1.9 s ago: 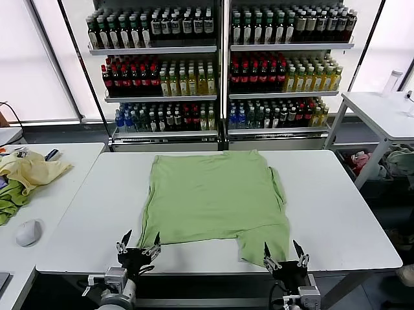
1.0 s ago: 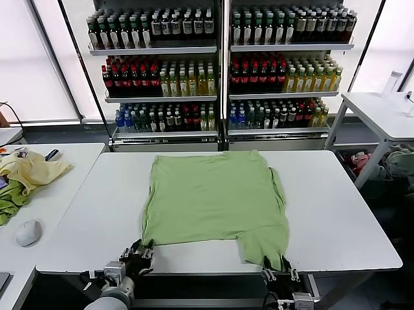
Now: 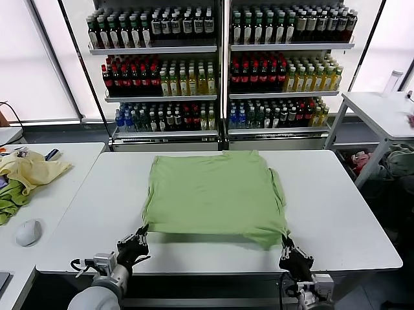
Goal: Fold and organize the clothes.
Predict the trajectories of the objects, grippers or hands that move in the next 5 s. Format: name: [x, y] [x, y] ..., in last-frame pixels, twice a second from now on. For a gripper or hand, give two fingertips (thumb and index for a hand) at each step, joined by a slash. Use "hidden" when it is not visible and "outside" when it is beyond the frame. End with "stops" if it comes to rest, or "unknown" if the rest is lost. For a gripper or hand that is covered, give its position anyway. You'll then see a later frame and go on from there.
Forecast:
green shirt: [216, 196] [215, 187] [214, 185] [214, 185] [214, 185] [214, 185] [213, 186] [217, 201] [220, 212] [221, 215] [221, 215]
human hand on the left: [410, 116]/[408, 119] [395, 100]/[393, 105] [394, 98]/[385, 98] [389, 108]/[382, 109] [397, 121]/[392, 126] [397, 125]/[393, 129] [404, 123]/[400, 128] [402, 123]/[397, 127] [400, 123]/[395, 127] [400, 122]/[395, 125] outside
human hand on the right: outside outside outside [411, 134]/[402, 144] [409, 138]/[398, 150] [411, 138]/[398, 154] outside outside outside [413, 116]/[399, 129] [408, 117]/[388, 129]
robot's left gripper: [147, 226]/[148, 226] [148, 210]/[149, 210] [153, 201]/[154, 201] [142, 199]/[155, 202] [137, 204]/[159, 208] [147, 208]/[156, 209] [152, 212]/[153, 212] [150, 226]/[152, 226] [141, 239]/[150, 241] [129, 224]/[154, 230] [134, 196]/[158, 200]
robot's right gripper: [285, 224]/[282, 224] [279, 197]/[277, 197] [271, 186]/[267, 187] [283, 193]/[264, 196] [291, 206]/[268, 208] [277, 204]/[268, 205] [277, 209]/[275, 209] [287, 227]/[285, 227] [304, 234]/[290, 235] [307, 204]/[280, 207] [288, 174]/[265, 176]

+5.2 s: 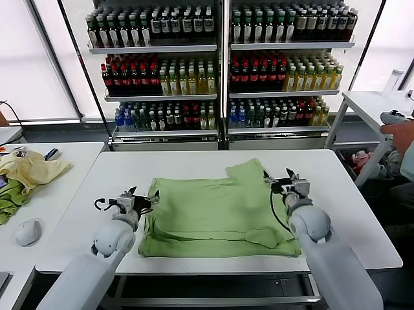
green shirt: [221, 215] [221, 215] [221, 215] [218, 214] [218, 214] [219, 218] [217, 225] [217, 229] [218, 229] [219, 229] [211, 228]
human hand on the left: outside outside outside outside [401, 123]/[397, 127] [399, 123]/[394, 127] [404, 121]/[400, 123] [410, 120]/[407, 123] [410, 118]/[407, 121] [406, 118]/[402, 121] [395, 122]/[389, 120]
human hand on the right: [404, 118]/[380, 129] [406, 115]/[378, 134] [406, 118]/[380, 139] [410, 118]/[384, 138] outside outside outside outside outside outside [413, 145]/[402, 160]
robot's left gripper: [136, 188]/[159, 192] [141, 182]/[162, 184] [150, 185]/[166, 186] [158, 188]/[161, 188] [158, 184]/[159, 184] [157, 185]/[159, 185] [157, 202]/[159, 202] [156, 216]/[158, 217] [139, 216]/[156, 219] [142, 227]/[162, 228] [149, 229]/[154, 228]
robot's right gripper: [282, 165]/[260, 167] [276, 163]/[255, 165] [268, 171]/[254, 171] [259, 175]/[256, 175] [261, 169]/[259, 169] [266, 172]/[265, 172] [278, 195]/[276, 195] [284, 214]/[281, 214] [295, 218]/[278, 219] [301, 218]/[276, 220] [301, 215]/[276, 216]

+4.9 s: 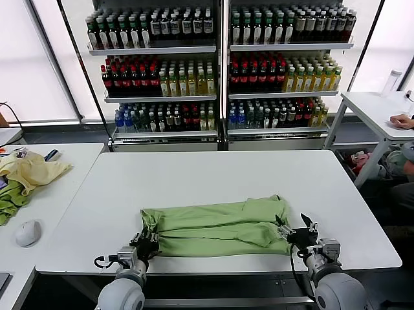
green shirt: [217, 229] [186, 226] [179, 223] [195, 223] [203, 224] [202, 226] [202, 226] [202, 226] [200, 225] [195, 223] [140, 207]
human hand on the left: [395, 123]/[390, 119] [393, 121]/[387, 123] [397, 132]/[393, 128] [398, 131]/[393, 127] [397, 131]/[392, 127] [395, 131]/[389, 128] [400, 129]/[395, 125] [400, 129]/[394, 126] [400, 129]/[394, 126] [401, 125]/[397, 124] [400, 132]/[395, 130]
human hand on the right: [413, 153]/[404, 167] [412, 113]/[398, 130] outside outside outside outside outside outside outside [412, 124]/[404, 142] outside
robot's left gripper: [149, 230]/[157, 230] [120, 215]/[122, 215] [125, 199]/[127, 199] [176, 200]/[178, 199] [212, 206]/[220, 206] [210, 201]/[232, 203] [163, 209]/[186, 208] [164, 221]/[186, 221] [173, 223]/[183, 222] [176, 216]/[177, 215] [125, 195]/[126, 194]
robot's right gripper: [301, 216]/[276, 217] [302, 212]/[276, 213] [301, 210]/[275, 212] [299, 210]/[273, 212] [298, 208]/[272, 210] [295, 206]/[270, 208] [296, 206]/[271, 208] [299, 204]/[274, 206] [302, 204]/[277, 206] [305, 205]/[279, 207] [302, 204]/[276, 206]

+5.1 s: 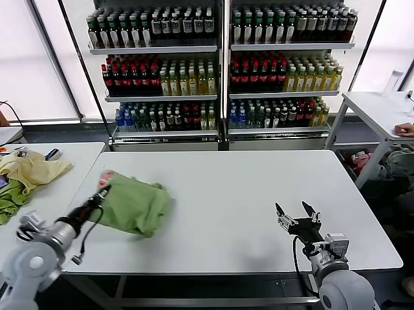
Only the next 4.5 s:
green shirt: [131, 205] [123, 199] [160, 199] [189, 200] [193, 202] [194, 202] [195, 202] [216, 193] [228, 189] [229, 189]
robot's left gripper: [114, 190]/[115, 190] [123, 181]/[124, 181] [188, 191]/[190, 191] [221, 184]/[233, 186] [182, 180]/[206, 181] [147, 191]/[173, 191] [139, 196]/[165, 195] [139, 197]/[165, 197] [144, 198]/[170, 199] [146, 200]/[173, 202]
robot's right gripper: [302, 204]/[275, 206] [298, 205]/[272, 207] [299, 203]/[272, 205] [300, 201]/[274, 203] [274, 199]/[249, 200] [239, 197]/[217, 197] [229, 195]/[219, 194] [241, 182]/[238, 182] [264, 165]/[255, 169] [292, 177]/[268, 183]

